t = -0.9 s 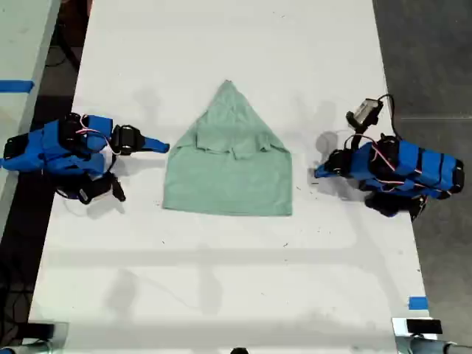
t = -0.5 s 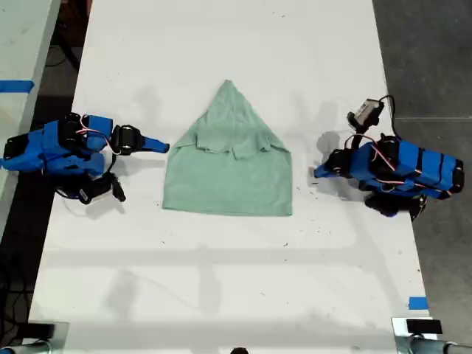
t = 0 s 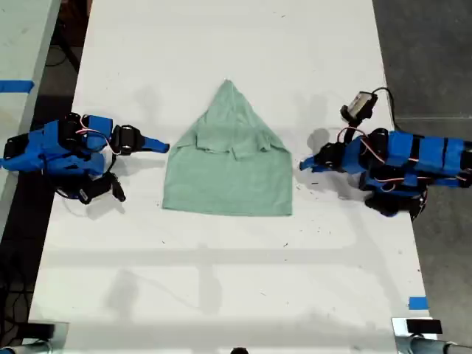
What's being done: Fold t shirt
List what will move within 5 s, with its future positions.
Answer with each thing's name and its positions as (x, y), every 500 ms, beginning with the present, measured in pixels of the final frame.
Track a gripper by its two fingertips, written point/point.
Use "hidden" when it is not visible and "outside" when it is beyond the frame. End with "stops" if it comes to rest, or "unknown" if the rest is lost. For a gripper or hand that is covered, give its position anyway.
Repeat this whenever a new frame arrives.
mint green t-shirt: (228, 161) (228, 161) (239, 165) (228, 161) stops
robot's right gripper: (311, 167)/(317, 170) (292, 174)/(302, 176) (296, 173)/(297, 174) (249, 167)/(250, 167) (244, 167)/(259, 167) (301, 167)/(302, 167) (310, 170)/(311, 170) stops

